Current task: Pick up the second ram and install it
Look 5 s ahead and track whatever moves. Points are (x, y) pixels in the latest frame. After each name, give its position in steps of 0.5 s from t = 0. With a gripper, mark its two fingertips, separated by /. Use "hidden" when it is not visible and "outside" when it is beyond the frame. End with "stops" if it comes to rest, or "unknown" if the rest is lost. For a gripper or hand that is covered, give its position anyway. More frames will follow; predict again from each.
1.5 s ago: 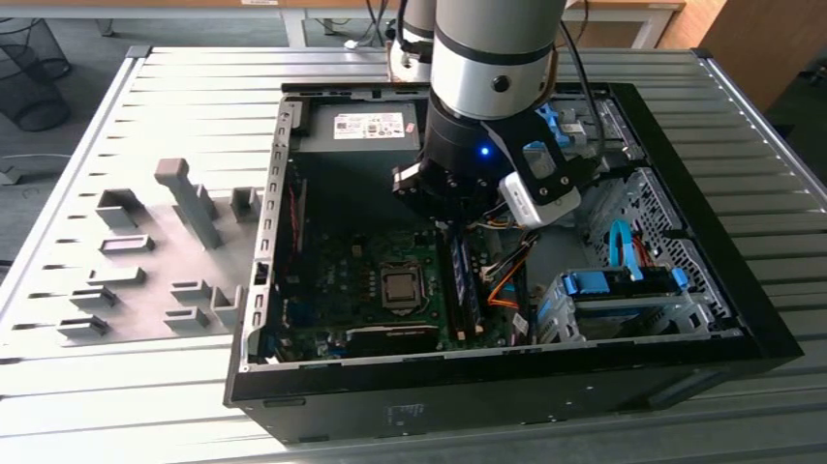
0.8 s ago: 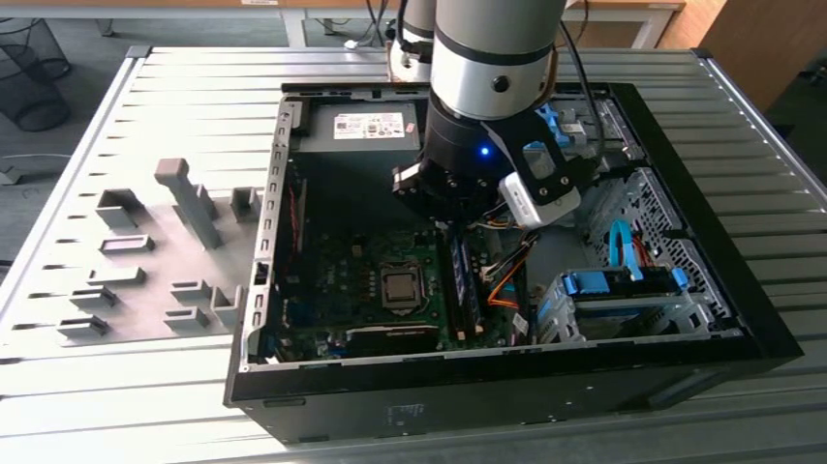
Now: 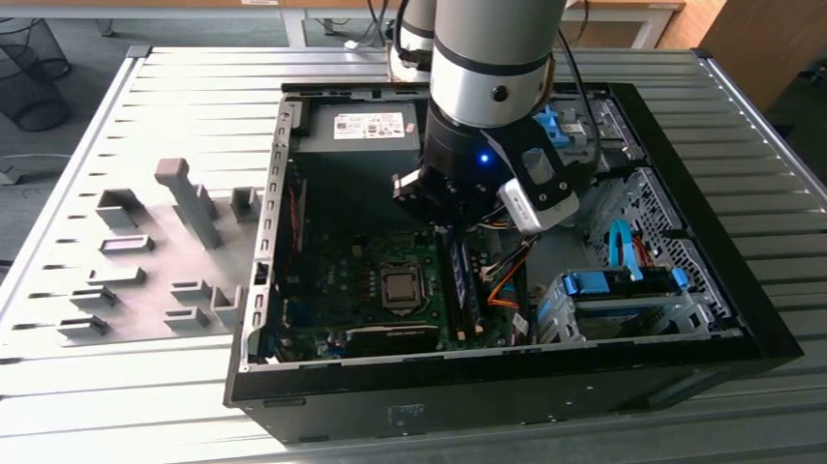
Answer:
gripper: (453, 246)/(449, 247) (452, 251)/(449, 251) (452, 253)/(448, 253) (452, 254)/(448, 254) (452, 254)/(448, 254) (453, 255)/(449, 255) (453, 259)/(449, 260) stops

